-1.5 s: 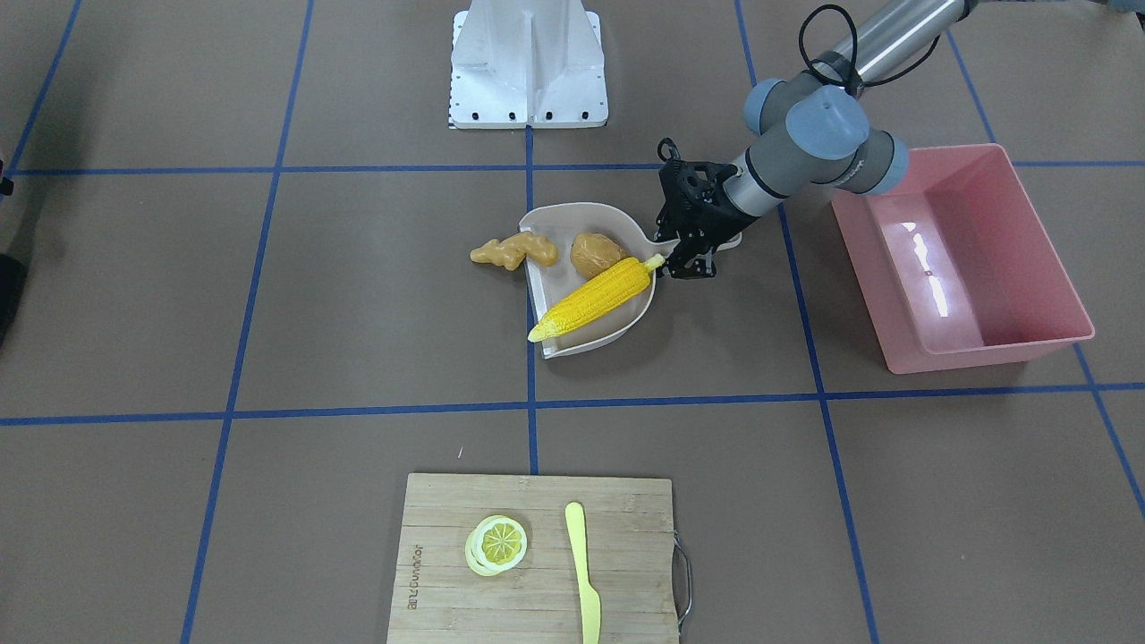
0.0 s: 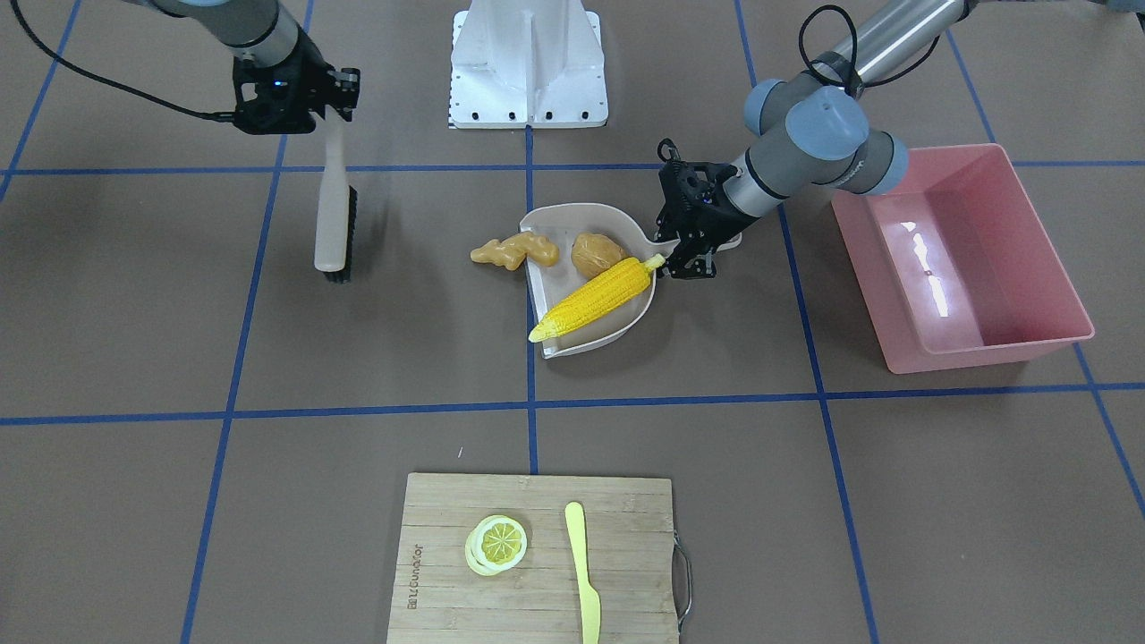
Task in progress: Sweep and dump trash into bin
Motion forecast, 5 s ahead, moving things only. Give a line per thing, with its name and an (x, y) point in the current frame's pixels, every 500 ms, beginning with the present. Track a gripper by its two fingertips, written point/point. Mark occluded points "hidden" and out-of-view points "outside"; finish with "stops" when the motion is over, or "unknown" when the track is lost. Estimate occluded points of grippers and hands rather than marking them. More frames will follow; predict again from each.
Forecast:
white brush with black bristles: (335, 202) (388, 202) (440, 202) (461, 206) (482, 210) (510, 212) (545, 214) (549, 219) (445, 239) (319, 262) (213, 271)
brown potato: (599, 256) (600, 257) (601, 258) (602, 258) (603, 259) (608, 256) (617, 251) (616, 250) (613, 244) (609, 237) (622, 230)
tan ginger root: (513, 252) (514, 252) (516, 252) (524, 254) (532, 255) (544, 257) (561, 259) (563, 267) (560, 260) (555, 251) (565, 243)
robot's right gripper: (344, 116)/(327, 117) (411, 99)/(394, 100) (445, 119)/(428, 120) (469, 125)/(452, 126) (499, 128)/(482, 128) (528, 129)/(511, 129) (554, 130)/(537, 130) (568, 127)/(550, 126) (537, 131)/(518, 129) (377, 155)/(357, 154) (197, 188)/(175, 187)

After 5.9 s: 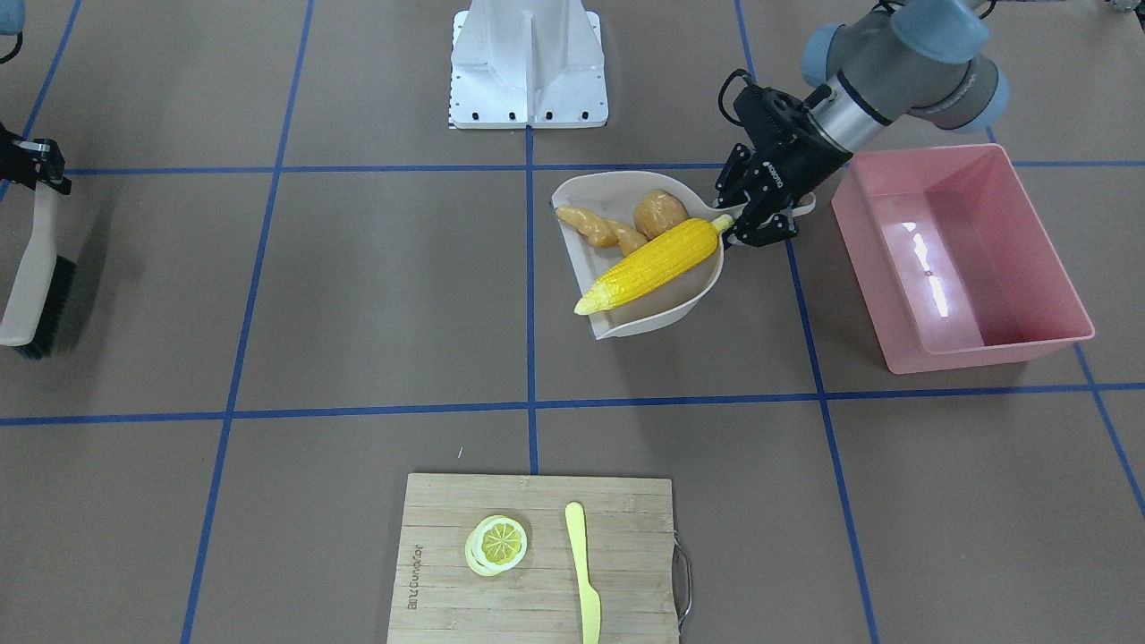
white dustpan: (660, 245) (800, 208) (936, 174) (1020, 175) (1080, 182) (1101, 197) (1113, 211) (1125, 225) (1131, 233) (1130, 232) (1121, 223)
white brush with black bristles: (36, 272) (26, 268) (16, 264) (14, 258) stops
yellow corn cob: (653, 265) (799, 224) (942, 186) (1029, 181) (1095, 186) (1096, 208) (1020, 242) (943, 277) (931, 286) stops
brown potato: (662, 216) (790, 174) (914, 134) (991, 134) (1051, 142) (1077, 161) (1079, 183) (1080, 205) (1091, 215) (1050, 237) (983, 277)
tan ginger root: (601, 231) (736, 192) (866, 156) (948, 157) (1011, 166) (1017, 186) (956, 203) (896, 221) (882, 218) stops
robot's left gripper: (755, 233)/(755, 232) (871, 201)/(871, 201) (983, 147)/(983, 147) (1085, 137)/(1084, 136) (1131, 146)/(1130, 146) outside outside outside outside outside outside
robot's right gripper: (49, 190)/(32, 191) (38, 188)/(20, 189) (39, 189)/(7, 191) (12, 200)/outside outside outside outside outside stops

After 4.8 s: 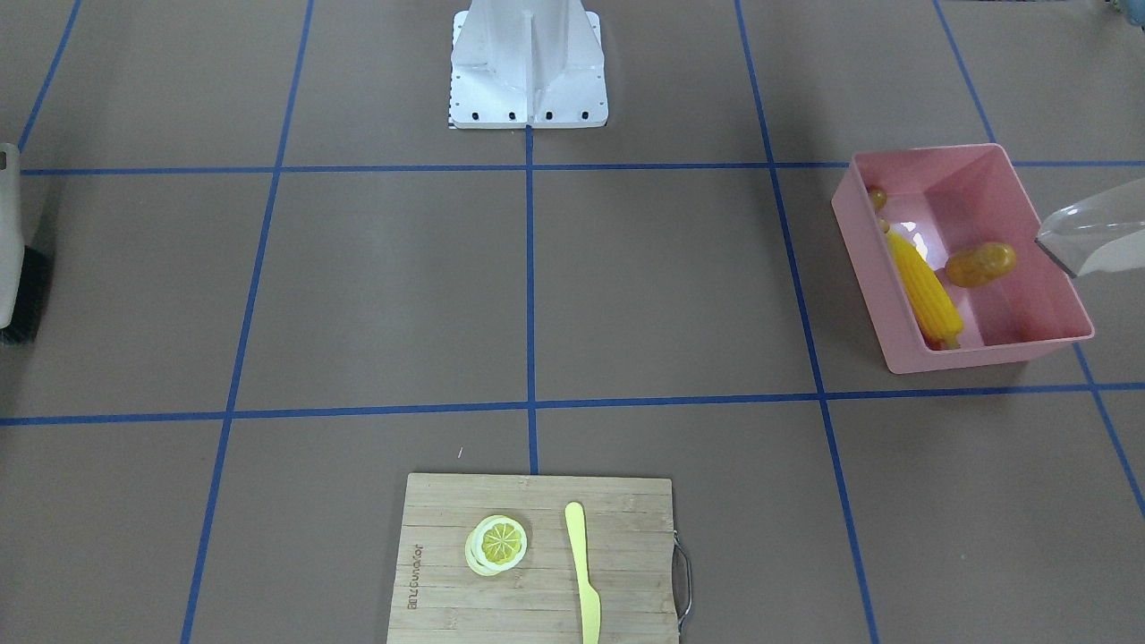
white dustpan: (1123, 225) (1116, 218) (1059, 221) (973, 232) (846, 231) (718, 229) (668, 234) (644, 240) (626, 245) stops
brown potato: (979, 265) (990, 301) (994, 315) stops
robot's left gripper: outside outside outside (1047, 214)/(1046, 213) (859, 225)/(859, 224) (738, 233)/(738, 232) (683, 227)/(683, 226) (665, 240)/(665, 240) stops

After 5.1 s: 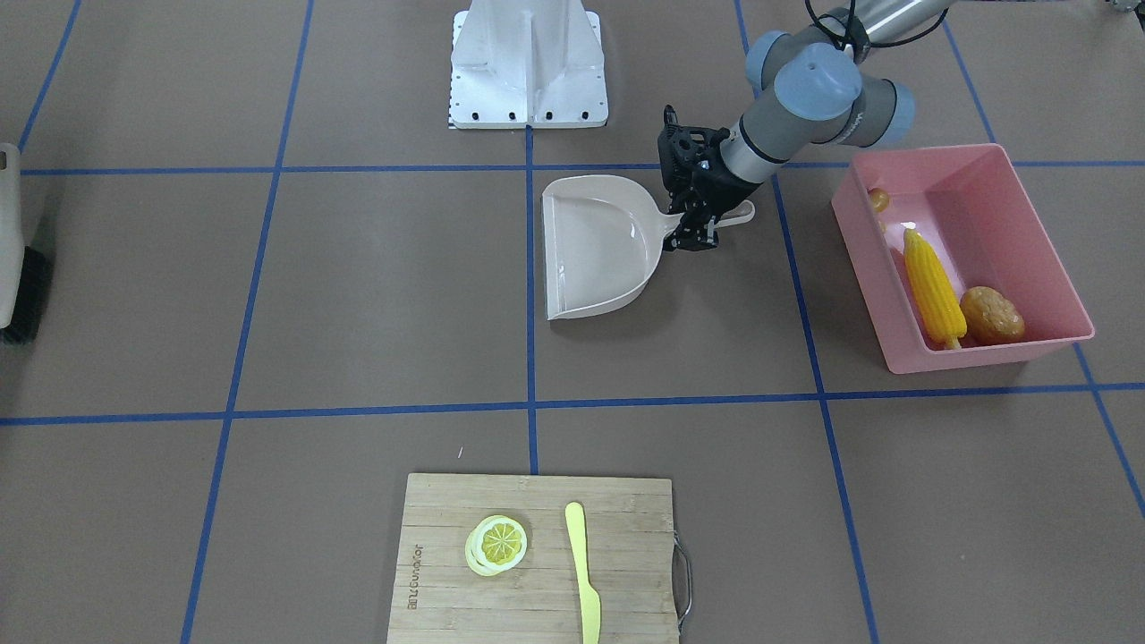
robot's left gripper: (662, 243)/(662, 242) (658, 246)/(658, 246) (653, 253)/(653, 251) (662, 273)/(654, 234) (672, 260)/(662, 210) (719, 266)/(701, 218) (835, 316)/(792, 268) (957, 305)/(888, 266) outside/(1094, 211) outside outside

